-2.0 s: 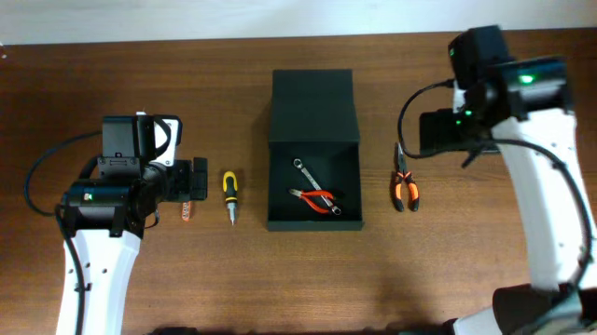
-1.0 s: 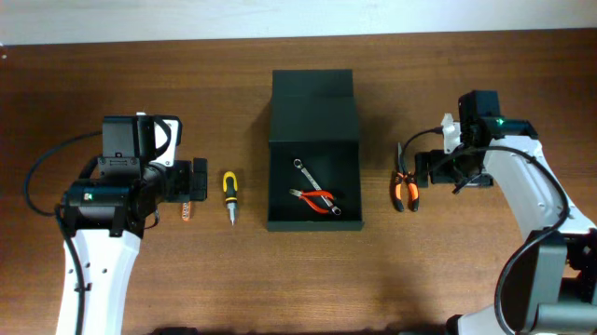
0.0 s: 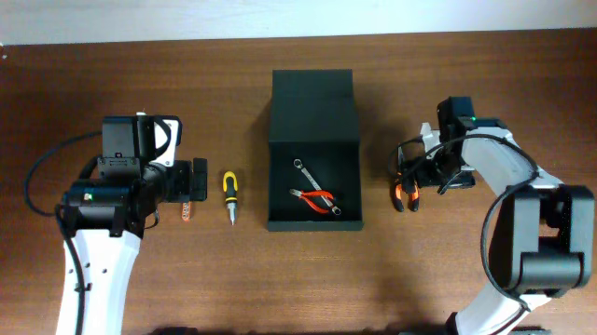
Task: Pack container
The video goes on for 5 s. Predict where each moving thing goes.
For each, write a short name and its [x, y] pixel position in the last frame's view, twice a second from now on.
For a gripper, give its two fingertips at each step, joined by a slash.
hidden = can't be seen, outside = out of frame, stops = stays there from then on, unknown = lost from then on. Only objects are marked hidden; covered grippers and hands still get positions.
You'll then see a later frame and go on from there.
orange and black long-nose pliers: [404, 181] [403, 181] [404, 181] [408, 180] [409, 180] [408, 179] [408, 175] [413, 149] [392, 125] [318, 143] [309, 166]
robot's right gripper: [405, 189]/[445, 185] [404, 194]/[443, 189] [410, 192]/[440, 188] [417, 191]/[432, 189] [418, 189]/[428, 188] [416, 188]/[426, 187] [418, 188]/[421, 187] [419, 184]/[420, 183] [424, 117]/[425, 117] [334, 152]/[334, 152] [331, 164]/[332, 163]

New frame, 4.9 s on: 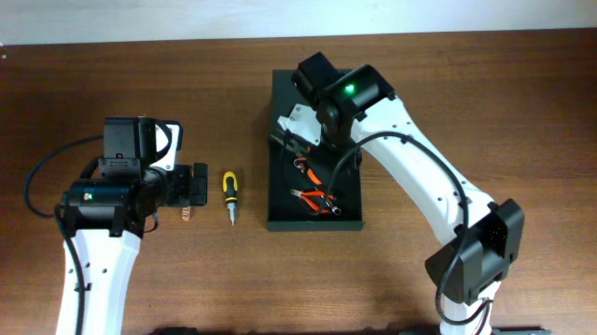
orange and black long-nose pliers: [309, 162] [309, 176] [308, 182] [309, 186] [312, 187] [314, 188] stops
robot's left gripper: [149, 178]/[202, 180] [149, 178]/[202, 180] [149, 180]/[202, 181] [149, 183]/[202, 185] [149, 184]/[202, 186] [149, 184]/[202, 186] [149, 184]/[202, 186] [149, 184]/[202, 186] [149, 182]/[202, 183] [162, 169]/[212, 171] [198, 186]/[242, 184]
robot's right gripper: [330, 159]/[331, 158] [330, 174]/[330, 173] [327, 182]/[327, 182] [328, 191]/[328, 190] [332, 185]/[332, 184] [333, 194]/[335, 191] [327, 184]/[333, 177] [347, 95]/[389, 67] [516, 83]/[572, 98] [490, 116]/[538, 130] [487, 115]/[536, 130]

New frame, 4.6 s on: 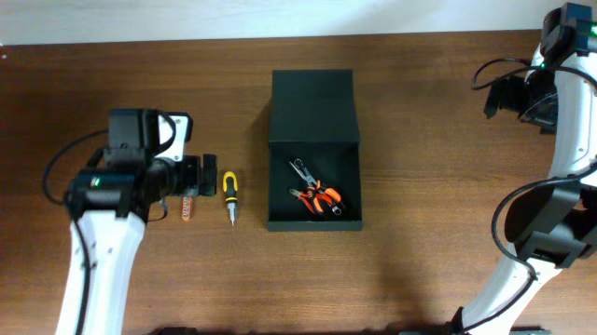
yellow and black screwdriver: [230, 195] [230, 195] [230, 195] [230, 195] [230, 195] [230, 195] [230, 195] [230, 196] [229, 197] [226, 172] [269, 134]
robot's left gripper: [166, 170]/[216, 172] [199, 185]/[243, 183] [205, 183]/[247, 177] [211, 194]/[252, 190] [212, 189]/[253, 186] [211, 190]/[252, 187] [213, 191]/[250, 187] [222, 191]/[240, 189] [224, 190]/[236, 189] [223, 174]/[235, 173] [250, 103]/[263, 107]

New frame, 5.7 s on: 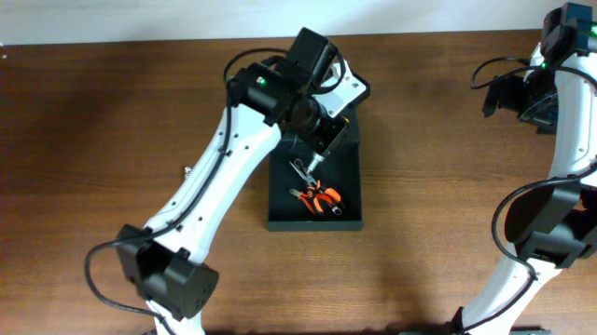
yellow and black screwdriver: [329, 141] [332, 154] [335, 167] [337, 171] [339, 174] [340, 179] stops
robot's left gripper: [333, 130]/[343, 139] [328, 146]/[341, 149] [336, 156]/[350, 157] [330, 152]/[343, 152] [333, 165]/[346, 164] [330, 173]/[345, 172] [325, 172]/[346, 172] [301, 133]/[338, 134] [164, 114]/[215, 102] [133, 160]/[185, 148] [140, 165]/[189, 157]

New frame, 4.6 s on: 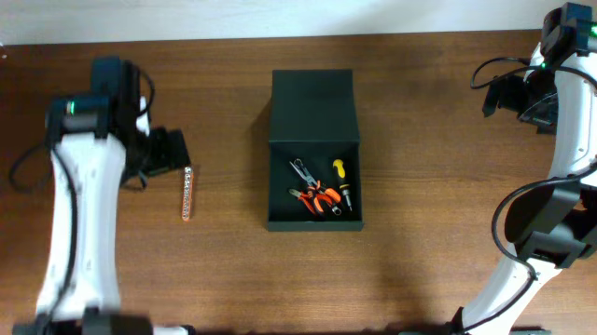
orange socket rail: [188, 193] [188, 193] [188, 193] [188, 193] [188, 193] [188, 193] [188, 193] [189, 193] [182, 148] [209, 144] [245, 154]
robot's left gripper: [131, 176]/[183, 161] [144, 161]/[191, 154] [165, 190]/[207, 187] [170, 197]/[211, 194] [172, 197]/[212, 193] [176, 198]/[208, 196] [186, 197]/[199, 197] [190, 196]/[194, 196] [182, 152]/[186, 152] [242, 127]/[246, 127] [278, 161]/[283, 160]

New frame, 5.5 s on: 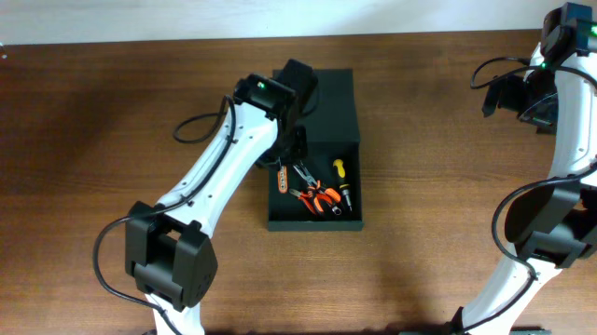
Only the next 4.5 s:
orange socket rail: [282, 163] [286, 168] [287, 188] [290, 191] [289, 192] [288, 193] [287, 195] stops
robot's left gripper: [281, 162]/[285, 162] [286, 169]/[291, 169] [287, 188]/[291, 188] [289, 190]/[293, 190] [286, 194]/[290, 193] [286, 197]/[290, 197] [282, 195]/[294, 195] [278, 185]/[295, 186] [264, 126]/[312, 130] [172, 83]/[228, 73]

